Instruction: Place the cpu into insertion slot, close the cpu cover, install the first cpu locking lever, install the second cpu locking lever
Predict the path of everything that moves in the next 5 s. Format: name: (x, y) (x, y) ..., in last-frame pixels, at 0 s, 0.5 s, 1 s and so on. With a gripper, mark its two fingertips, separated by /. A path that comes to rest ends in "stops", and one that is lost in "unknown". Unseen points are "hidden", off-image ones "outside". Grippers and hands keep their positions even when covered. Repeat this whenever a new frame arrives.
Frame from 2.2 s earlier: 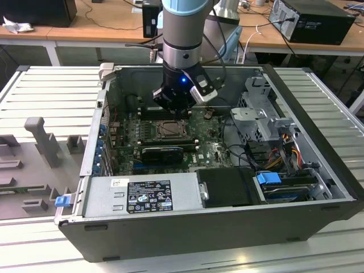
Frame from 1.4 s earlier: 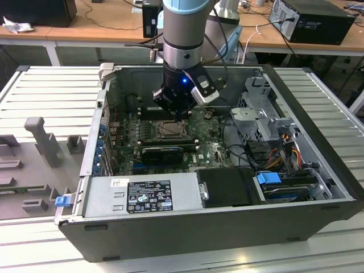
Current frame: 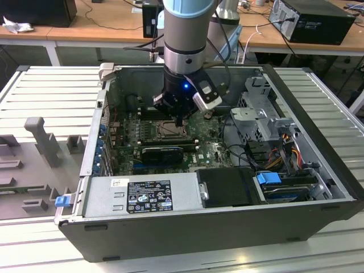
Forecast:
gripper: (179, 125)/(178, 125) (179, 126)/(178, 126) (179, 125)/(179, 125) (179, 126)/(179, 126) (175, 128)/(175, 128) (170, 131)/(170, 131) (166, 133)/(166, 133) (162, 133)/(162, 133) (162, 134)/(162, 134) (159, 136)/(159, 136) (157, 139)/(157, 139)

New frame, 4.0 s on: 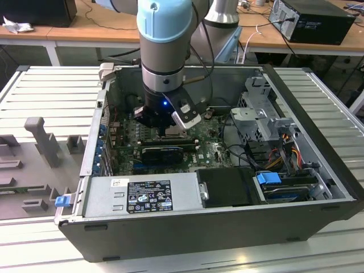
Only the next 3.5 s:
gripper: (162, 134)/(162, 134) (159, 136)/(159, 136) (157, 139)/(157, 139) (157, 139)/(157, 139) (157, 138)/(156, 138) (154, 138)/(154, 138) (154, 135)/(154, 135) (154, 133)/(154, 133)

